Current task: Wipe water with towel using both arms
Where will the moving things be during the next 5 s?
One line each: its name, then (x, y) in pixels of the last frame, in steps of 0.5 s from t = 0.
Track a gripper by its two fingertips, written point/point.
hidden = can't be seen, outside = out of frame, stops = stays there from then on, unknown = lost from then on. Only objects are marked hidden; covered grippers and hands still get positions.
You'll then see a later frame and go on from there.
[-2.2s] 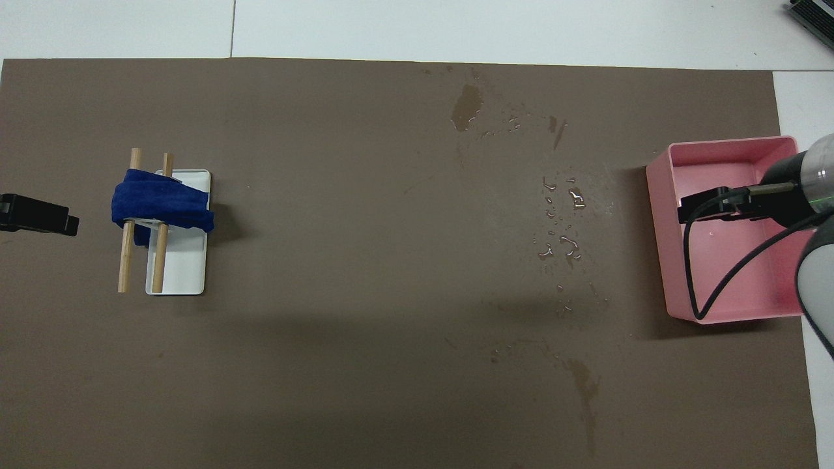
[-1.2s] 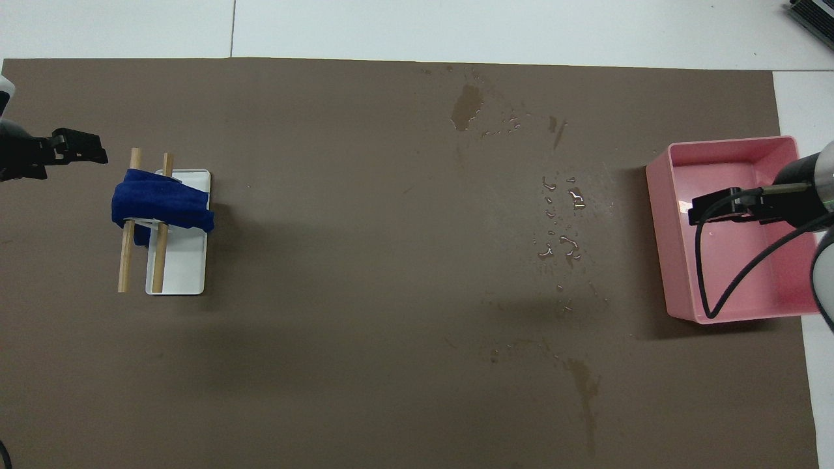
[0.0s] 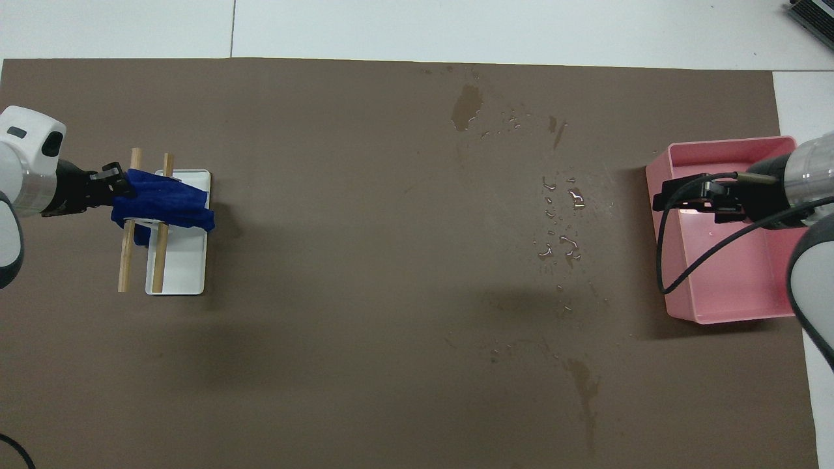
blue towel: (160, 203) (162, 202) (241, 199) (321, 197) (399, 194) (425, 201) (449, 207) (452, 208) (474, 228) (532, 266) (571, 297)
left gripper: (133, 186)/(129, 191) (129, 187)/(127, 191) (209, 183)/(207, 191) (289, 178)/(287, 191) (367, 173)/(366, 190) (403, 183)/(402, 197) (435, 194)/(434, 207) (437, 193)/(437, 218) (400, 169)/(390, 226) (325, 157)/(291, 219) (228, 193)/(202, 218)
right gripper: (653, 199)/(655, 205) (647, 202)/(651, 208) (594, 177)/(593, 207) (541, 152)/(535, 205) (489, 128)/(478, 203) (466, 146)/(458, 220) (445, 173)/(443, 230) (444, 193)/(444, 219) (466, 217)/(467, 231) (520, 253)/(522, 265) (555, 287)/(557, 294)

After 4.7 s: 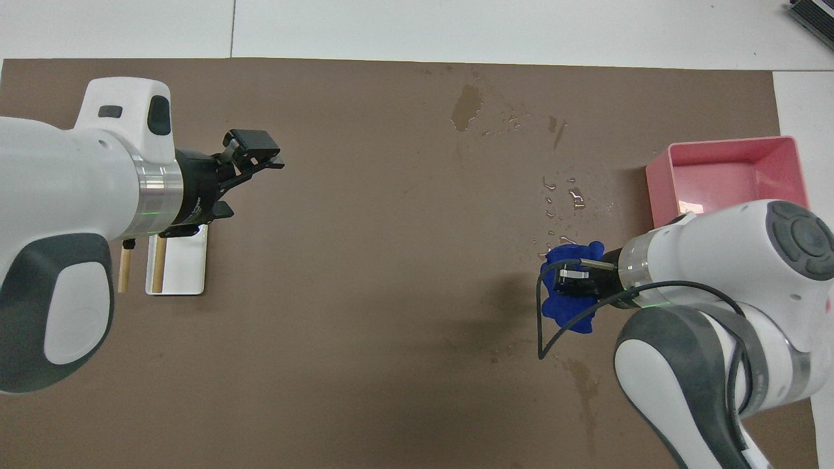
blue towel: (571, 285) (572, 307) (562, 307) (564, 278) (577, 253) (579, 214) (569, 170) (561, 143) (555, 136) (550, 161) (544, 204)
left gripper: (284, 163)/(233, 211) (179, 218)/(174, 225) (122, 238)/(118, 239) (97, 237)/(93, 237) stops
right gripper: (554, 274)/(556, 281) (555, 298)/(557, 305) (545, 298)/(548, 305) (552, 277)/(555, 283) (567, 251)/(570, 258) (567, 211)/(569, 218) (557, 168)/(559, 174) (550, 144)/(553, 151) (543, 142)/(546, 149) (536, 169)/(539, 175) (532, 207)/(535, 214)

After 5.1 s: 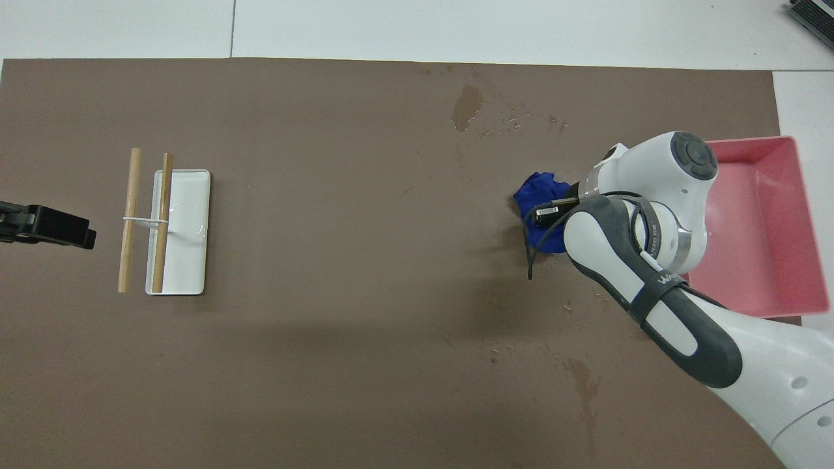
blue towel: (543, 211) (552, 228) (560, 245) (562, 220) (572, 179) (630, 174) (736, 200) (778, 227) (762, 240) (750, 247) (726, 255)
right gripper: (532, 214)/(534, 220) (541, 228)/(543, 235) (550, 243)/(552, 249) (551, 217)/(553, 223) (561, 175)/(563, 182) (620, 169)/(622, 177) (724, 200)/(727, 207) (770, 229)/(773, 235) (753, 243)/(755, 250) (744, 244)/(748, 250) (730, 233)/(735, 238)

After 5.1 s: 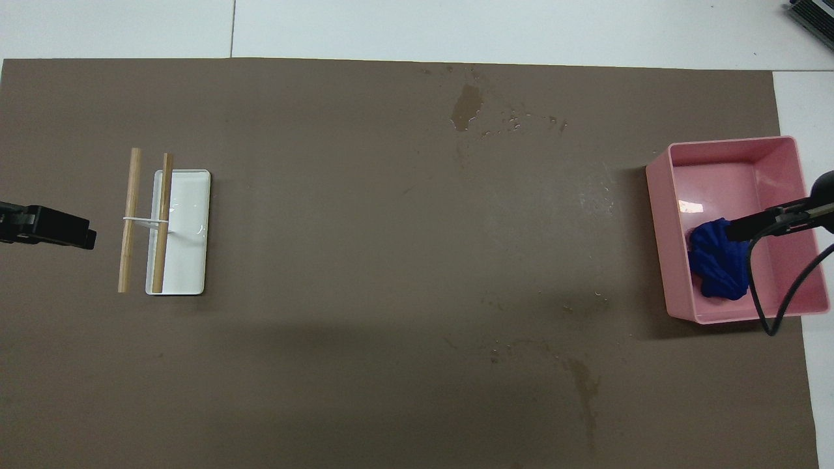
right gripper: (726, 229)/(731, 234) (722, 265)/(727, 269) (719, 282)/(724, 285) (715, 276)/(720, 279) (708, 266)/(713, 269) (707, 245)/(712, 249) (709, 230)/(714, 234) (706, 229)/(711, 233) (707, 229)/(712, 233) (714, 229)/(719, 233) (716, 229)/(721, 233)

